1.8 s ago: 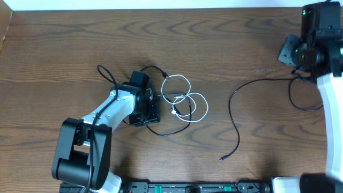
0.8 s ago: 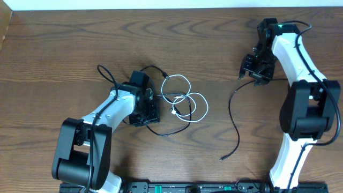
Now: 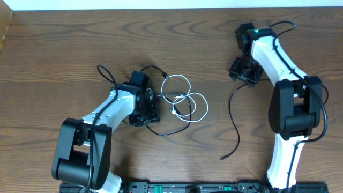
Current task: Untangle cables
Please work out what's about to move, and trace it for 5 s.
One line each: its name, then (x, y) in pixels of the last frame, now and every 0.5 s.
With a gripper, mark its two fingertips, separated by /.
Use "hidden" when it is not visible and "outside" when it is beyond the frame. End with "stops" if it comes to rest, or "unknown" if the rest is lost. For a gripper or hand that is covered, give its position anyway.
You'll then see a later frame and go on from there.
long black cable: (272, 102) (276, 103) (280, 87) (319, 70) (330, 81) (318, 94) (314, 99) stops
robot's right gripper: (236, 81)/(247, 86) (243, 90)/(243, 90) (277, 62)/(277, 62) (341, 56)/(341, 56) outside (319, 48)/(340, 55) (305, 66)/(316, 71) (293, 93)/(302, 98) (305, 102)/(318, 112) (301, 113)/(315, 124) (303, 123)/(315, 135)

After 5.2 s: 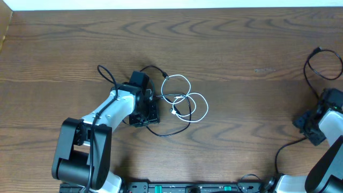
long black cable: (314, 99) (314, 99) (314, 96) (310, 85) (307, 77) (311, 75) (313, 73) (302, 71) (295, 72) stops
robot's right gripper: (302, 126)/(314, 138) (308, 131)/(315, 142) (317, 142)/(317, 142) (295, 112)/(295, 112) (298, 82)/(298, 82) (303, 73)/(303, 73) (307, 57)/(307, 57) (305, 46)/(305, 46) (316, 56)/(320, 55) (276, 92)/(286, 95) (283, 111)/(295, 117)

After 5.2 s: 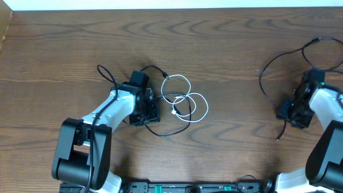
long black cable: (295, 72) (300, 68) (305, 63) (310, 70) (311, 72) (311, 72) (312, 72) (313, 72) (320, 69) (323, 67) (323, 67)
robot's left gripper: (149, 122)/(159, 120) (149, 123)/(159, 120) (149, 123)/(159, 121) (149, 123)/(159, 121) (149, 123)/(159, 121) (149, 123)/(159, 121) (149, 124)/(158, 122) (148, 125)/(158, 123) (148, 125)/(158, 123) (149, 119)/(157, 118) (130, 120)/(144, 116)
robot's right gripper: (279, 117)/(291, 123) (284, 124)/(284, 124) (307, 109)/(307, 109) outside (308, 80)/(311, 82) (284, 87)/(286, 88) (273, 73)/(273, 73) (276, 85)/(276, 85) (302, 91)/(302, 91) (240, 88)/(246, 89) (204, 110)/(215, 107)

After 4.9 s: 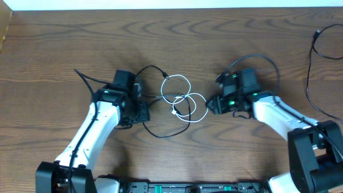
black USB cable: (160, 105) (160, 105) (160, 105) (160, 100) (176, 77) (213, 52) (235, 52) (253, 59) (275, 64) (311, 62) (273, 101)
coiled white cable: (184, 100) (184, 100) (184, 100) (183, 102) (178, 101) (180, 89) (186, 85) (193, 84) (206, 85) (245, 90) (247, 90)
robot's left gripper: (135, 119)/(148, 116) (111, 123)/(128, 114) stops
robot's right gripper: (205, 106)/(216, 103) (190, 88)/(202, 81) (175, 97)/(184, 89) (176, 100)/(176, 100) (182, 47)/(182, 47) (234, 1)/(234, 1) outside (274, 62)/(274, 62) (335, 20)/(335, 20) outside (295, 81)/(295, 81)

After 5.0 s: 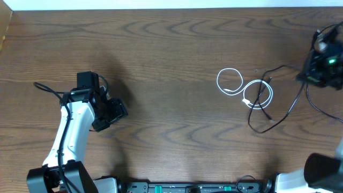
black USB cable: (273, 101) (271, 123) (290, 115) (308, 106) (308, 107) (308, 108) (308, 108) (303, 113) (298, 117) (296, 118) (294, 117)
robot's right gripper: (295, 81)/(295, 81) (291, 108)/(291, 108) (318, 94)/(318, 94) outside (291, 97)/(306, 109) (264, 99)/(277, 99) (267, 111)/(279, 111) (271, 113)/(273, 113) (261, 114)/(261, 114) (262, 74)/(262, 74) (275, 69)/(280, 69)

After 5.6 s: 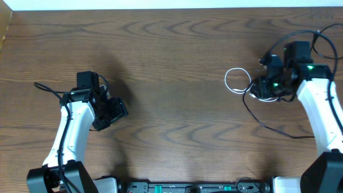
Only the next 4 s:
black USB cable: (292, 117) (292, 117) (292, 117) (291, 117) (290, 113) (300, 108) (316, 109) (316, 107) (312, 104)
robot's right gripper: (251, 90)/(263, 89) (239, 97)/(249, 96) (239, 96)/(248, 96) (243, 96)/(243, 96) (229, 96)/(229, 96) (273, 64)/(273, 64) outside (341, 73)/outside (290, 88)/(290, 88)

